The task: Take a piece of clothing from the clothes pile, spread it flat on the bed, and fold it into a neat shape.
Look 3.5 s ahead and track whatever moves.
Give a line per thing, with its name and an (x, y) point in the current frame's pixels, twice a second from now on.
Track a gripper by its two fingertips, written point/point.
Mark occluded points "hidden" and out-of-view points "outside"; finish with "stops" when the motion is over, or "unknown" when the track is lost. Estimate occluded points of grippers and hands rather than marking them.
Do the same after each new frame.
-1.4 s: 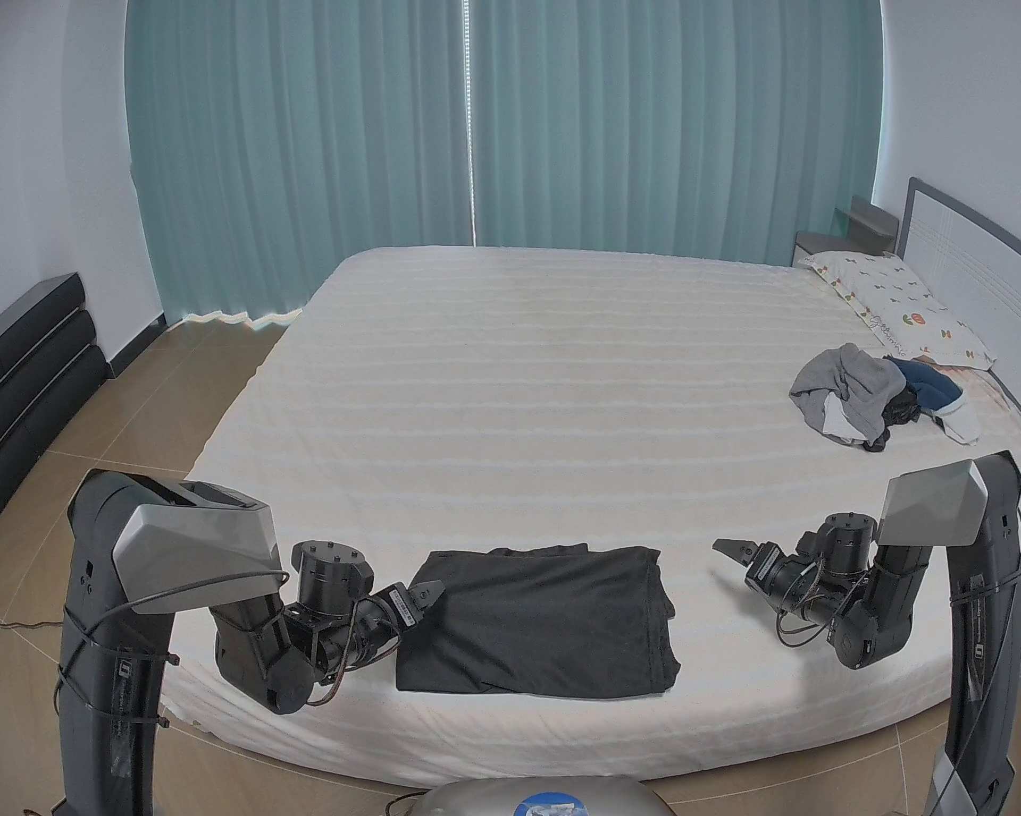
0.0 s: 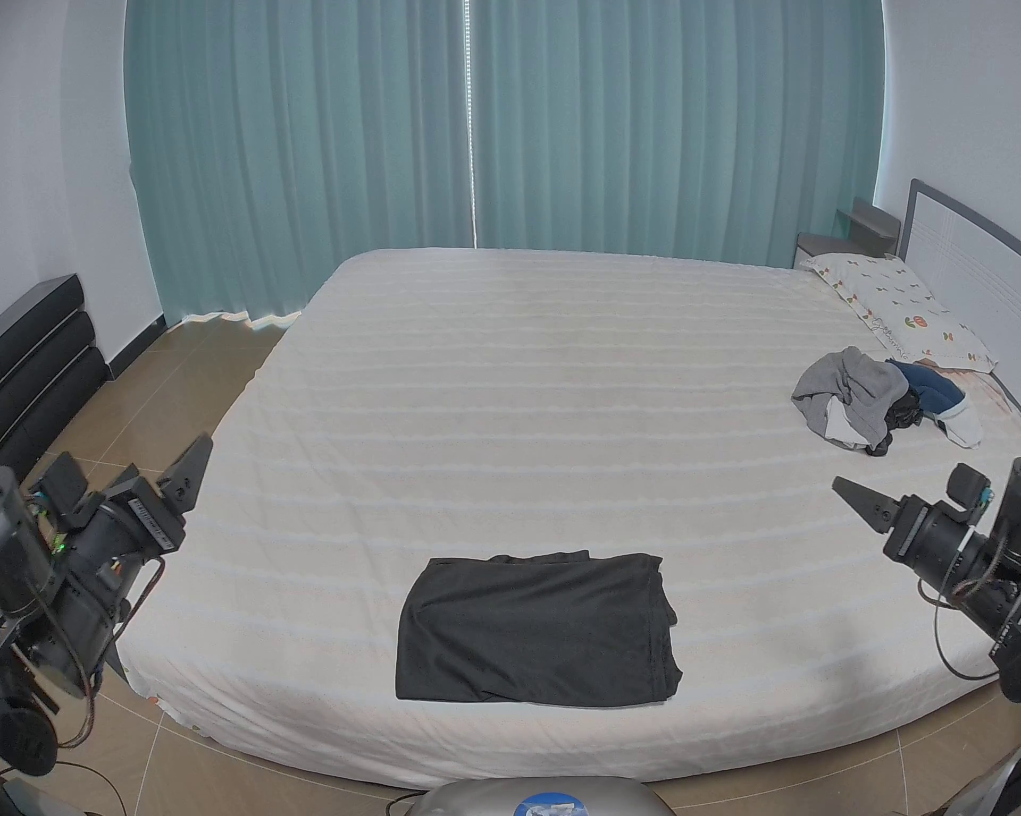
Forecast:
robot's left gripper: (126, 472)/(196, 442) (25, 553)/(89, 555) outside outside outside outside/(60, 669) (34, 665)/(111, 710) (41, 670)/(113, 711)
robot's right gripper: (849, 474)/(889, 494) (931, 572)/(968, 564) (988, 655)/outside (987, 689)/outside (973, 677)/outside (956, 689)/(1011, 654) stops

